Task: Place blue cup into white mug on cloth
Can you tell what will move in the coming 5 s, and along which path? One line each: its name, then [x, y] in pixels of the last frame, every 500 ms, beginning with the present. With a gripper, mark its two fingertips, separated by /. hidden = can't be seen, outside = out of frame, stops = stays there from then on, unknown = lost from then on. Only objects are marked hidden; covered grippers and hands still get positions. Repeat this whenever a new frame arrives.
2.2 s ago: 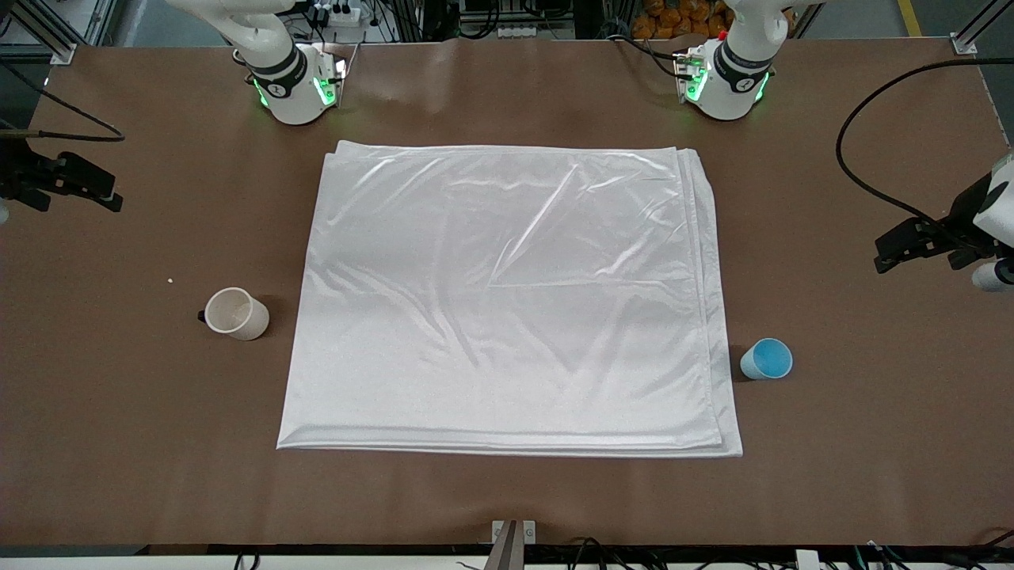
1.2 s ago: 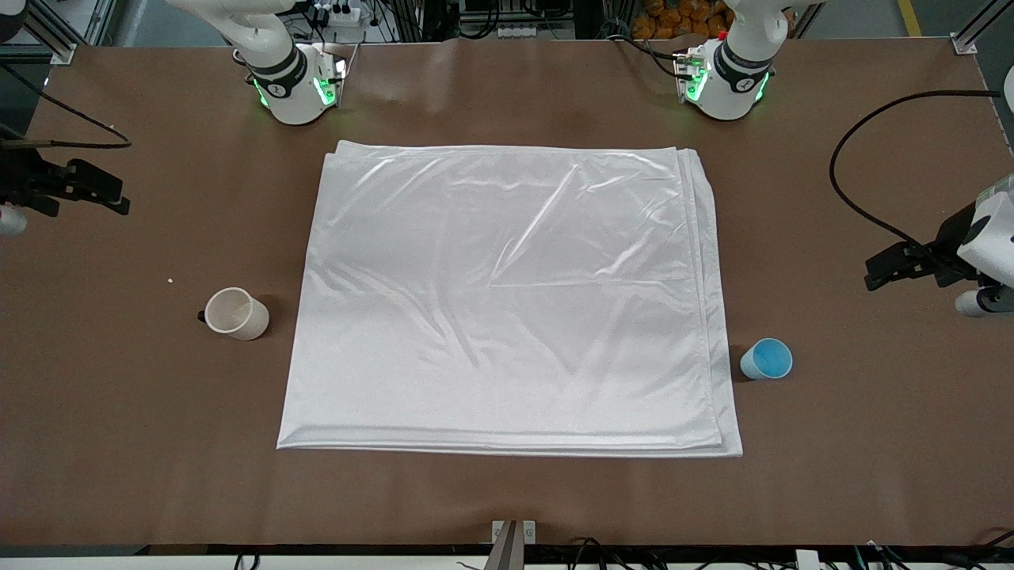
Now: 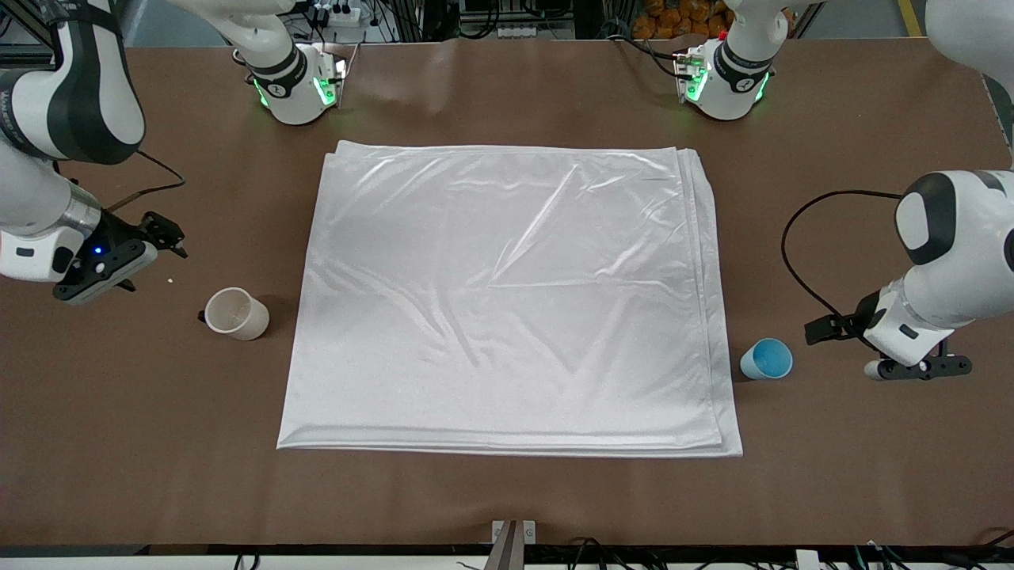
white mug: [236, 314] [236, 314] [236, 314] [236, 314] [236, 314] [236, 314] [236, 314] [236, 314] [231, 315] [258, 314] [322, 309]
blue cup: [767, 359] [767, 359] [767, 359] [767, 359] [766, 359] [762, 358] [773, 336] [795, 300] [788, 295] [777, 287] [737, 276]
robot's left gripper: [810, 340]/[860, 336] [782, 345]/[828, 342] [768, 349]/[811, 347] [768, 356]/[803, 355] [776, 356]/[791, 357] [777, 359]/[779, 359] [793, 353]/[795, 353] [819, 303]/[822, 304] [812, 298]/[814, 299] [801, 291]/[804, 292] [759, 279]/[761, 279]
robot's right gripper: [134, 285]/[182, 255] [156, 299]/[187, 258] [170, 319]/[186, 276] [179, 336]/[186, 295] [187, 338]/[191, 297] [197, 339]/[200, 299] [210, 341]/[212, 303] [213, 334]/[214, 314] [207, 331]/[208, 323] [232, 332]/[233, 324] [292, 324]/[293, 315]

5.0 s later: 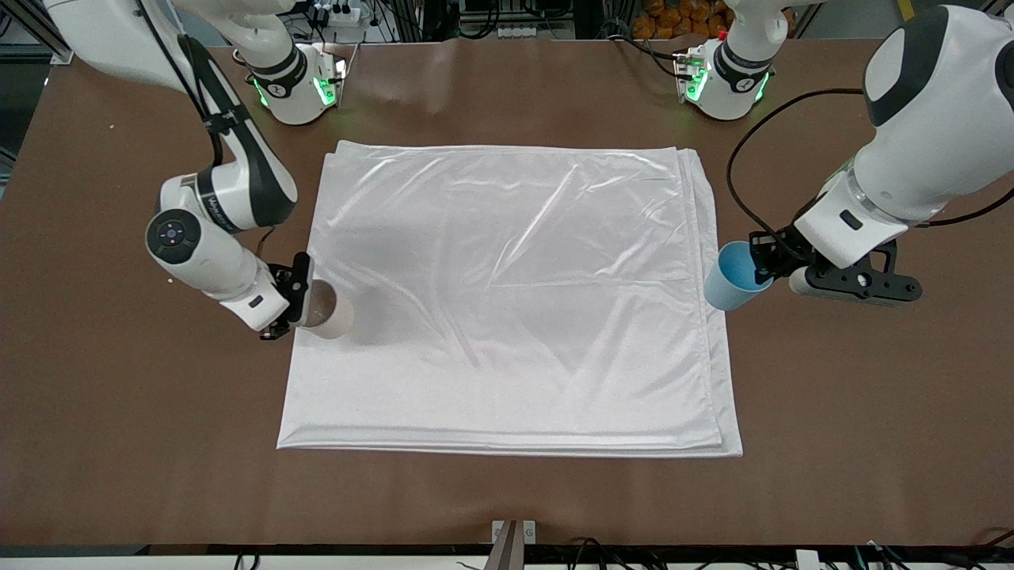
white mug: [323, 309] [391, 295] [443, 285] [472, 282] [481, 280] stops
blue cup: [737, 275] [691, 268] [680, 274] [675, 272] [664, 271] [653, 269] [604, 261] [556, 253] [521, 257] [497, 262] [486, 264]
robot's left gripper: [758, 279]/[761, 279] [712, 267]/[714, 267] [698, 271]/[700, 270] [693, 269]/[695, 269] [676, 266]/[678, 266] [671, 267]/[673, 266] [632, 249]/[634, 249] [575, 242]/[577, 242] [543, 250]/[545, 250] [512, 254]/[514, 254] [502, 249]/[504, 249]
robot's right gripper: [293, 324]/[295, 315] [358, 306]/[360, 298] [410, 293]/[412, 285] [438, 288]/[439, 280] [452, 285]/[454, 277] [445, 299]/[458, 266] [417, 286]/[437, 248] [365, 264]/[397, 227] [297, 239]/[342, 204] [216, 212]/[273, 182] [159, 208]/[227, 192]

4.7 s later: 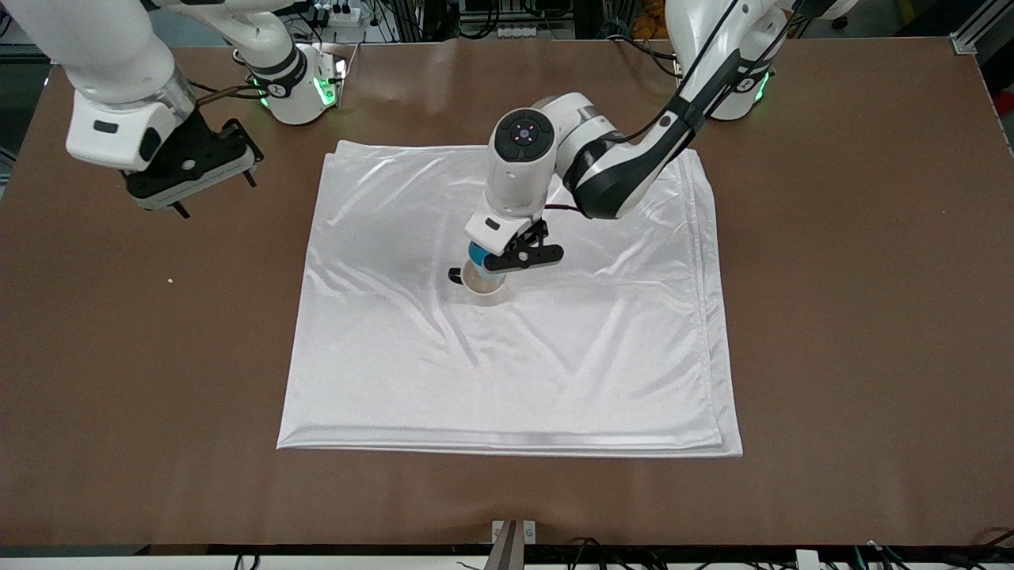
robot's left gripper: [506, 252]/[508, 252] [501, 253]/[502, 253] [495, 257]/[501, 256] [486, 270]/[527, 264] [567, 275]/[621, 269] [658, 291]/[718, 280] [747, 293]/[808, 281] [781, 275]/[843, 264] [823, 272]/[886, 268] [859, 267]/[924, 262] [873, 264]/[939, 260]
robot's right gripper: [188, 212]/[249, 184] [143, 204]/[212, 197] [87, 194]/[153, 195] [90, 187]/[153, 192] [90, 214]/[151, 219] [107, 226]/[167, 231] [106, 227]/[166, 232] [94, 227]/[153, 234] [93, 230]/[151, 238] stops

